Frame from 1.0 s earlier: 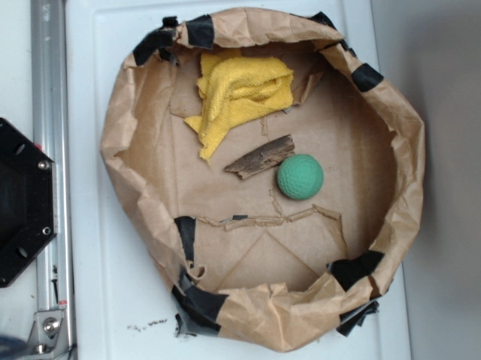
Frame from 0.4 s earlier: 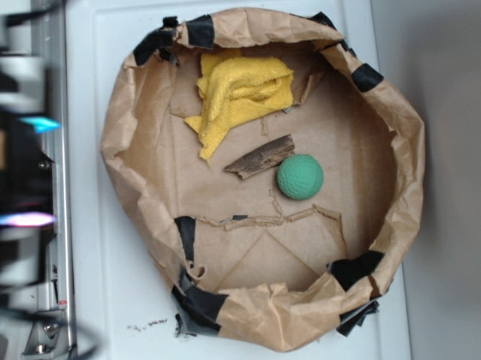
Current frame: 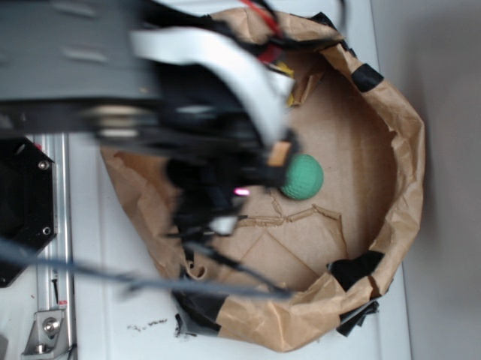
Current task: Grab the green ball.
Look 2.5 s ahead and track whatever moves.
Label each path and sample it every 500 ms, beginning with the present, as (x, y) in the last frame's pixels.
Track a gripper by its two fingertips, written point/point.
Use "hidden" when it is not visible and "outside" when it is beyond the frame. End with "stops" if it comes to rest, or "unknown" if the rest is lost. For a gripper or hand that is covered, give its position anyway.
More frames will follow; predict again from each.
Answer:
green dimpled ball: (301, 177) (301, 180) (311, 177) (328, 167) hidden hidden
robot's right gripper: (259, 131)/(219, 213) (316, 146)/(282, 207) (318, 168)/(296, 212) (329, 166)/(313, 209) (267, 160)/(265, 213) (259, 160)/(263, 213)

